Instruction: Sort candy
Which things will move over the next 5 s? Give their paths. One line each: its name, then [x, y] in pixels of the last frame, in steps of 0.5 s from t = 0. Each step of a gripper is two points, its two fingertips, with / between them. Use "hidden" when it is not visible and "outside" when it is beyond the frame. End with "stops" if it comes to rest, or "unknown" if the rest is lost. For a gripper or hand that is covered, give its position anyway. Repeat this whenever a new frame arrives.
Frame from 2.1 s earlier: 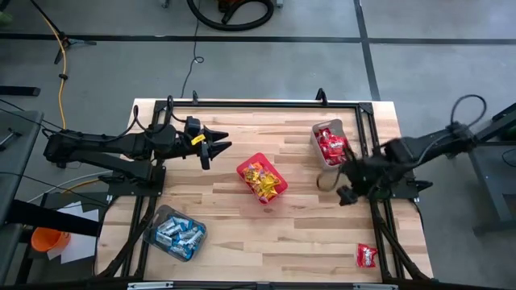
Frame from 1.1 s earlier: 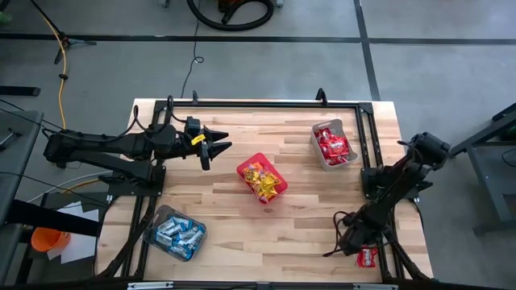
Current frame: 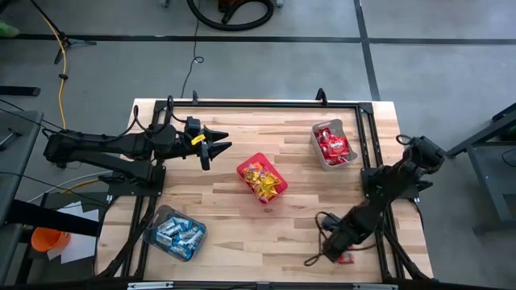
red candy packet: [344, 254] [306, 217] [294, 181] [286, 162] [299, 153] [321, 143] [328, 140] stops
robot's left gripper: [229, 135]/[232, 143] [231, 138]/[232, 146] [231, 140]/[230, 150] [231, 136]/[231, 145] [231, 138]/[232, 148] [231, 138]/[232, 147] [231, 138]/[232, 147] [231, 136]/[232, 146] [225, 141]/[226, 148] [207, 152]/[207, 152] [205, 157]/[205, 157]
robot's right gripper: [342, 247]/[342, 247] [293, 198]/[293, 198] [295, 155]/[295, 155] [288, 156]/[288, 156] [292, 154]/[292, 154] [338, 125]/[338, 125] [331, 127]/[336, 125] [323, 134]/[332, 126] [320, 124]/[321, 123] [318, 129]/[318, 129] [321, 141]/[321, 141]

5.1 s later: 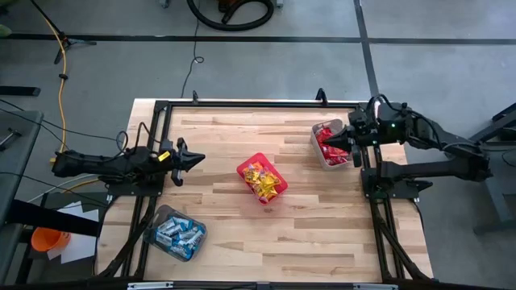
robot's right gripper: [323, 142]/[323, 142] [329, 155]/[329, 155] [320, 164]/[320, 164] [328, 169]/[328, 169] [326, 173]/[326, 173] stops

